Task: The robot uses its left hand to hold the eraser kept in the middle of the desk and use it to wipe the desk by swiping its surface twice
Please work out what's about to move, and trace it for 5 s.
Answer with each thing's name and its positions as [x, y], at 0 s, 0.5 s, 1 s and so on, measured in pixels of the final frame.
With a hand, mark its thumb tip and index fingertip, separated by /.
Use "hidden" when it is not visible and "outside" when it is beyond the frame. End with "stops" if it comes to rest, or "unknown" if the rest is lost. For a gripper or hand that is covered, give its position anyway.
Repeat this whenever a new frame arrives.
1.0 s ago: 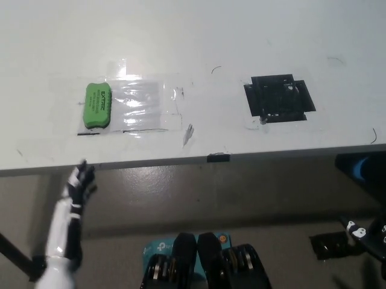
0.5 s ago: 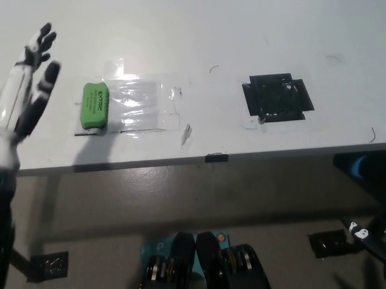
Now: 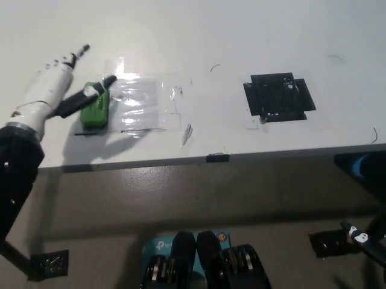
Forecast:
green eraser: [96, 105] [96, 105] [95, 99] [92, 100] [94, 104] [139, 103] [211, 105] [258, 111] [262, 111] [215, 101] [152, 95]
left hand: [115, 77]/[89, 46] [134, 140]/[109, 105] [133, 143]/[107, 104] [136, 137]/[103, 105] [139, 135]/[103, 107] [178, 144]/[149, 109] [230, 142]/[221, 115] [270, 148]/[268, 125] [288, 161]/[272, 124] [251, 149]/[225, 110] [190, 132]/[160, 101]
right hand: [343, 223]/[385, 270] [342, 223]/[385, 270] [344, 221]/[385, 269] [343, 220]/[385, 269] [344, 221]/[385, 269] [342, 220]/[384, 268] [341, 214]/[384, 262] [356, 200]/[385, 245] [362, 197]/[385, 242] [367, 200]/[385, 244] [371, 206]/[385, 249]

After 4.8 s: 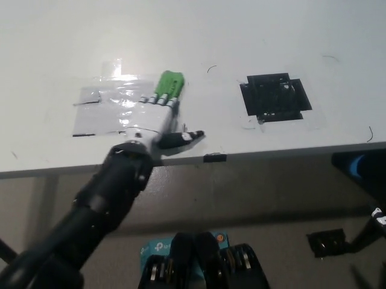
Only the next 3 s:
green eraser: [166, 93] [134, 98] [106, 103] [97, 106] [100, 108] stops
left hand: [204, 133]/[176, 99] [173, 132]/[143, 104] [147, 134]/[114, 108] [137, 133]/[103, 108] [118, 71]/[88, 50] [91, 55]/[72, 21] [100, 158]/[93, 121]
right hand: [370, 204]/[385, 247] [371, 208]/[385, 251] [372, 211]/[385, 253] [374, 213]/[385, 255] [376, 214]/[385, 257] [378, 217]/[385, 258] [380, 217]/[385, 259]

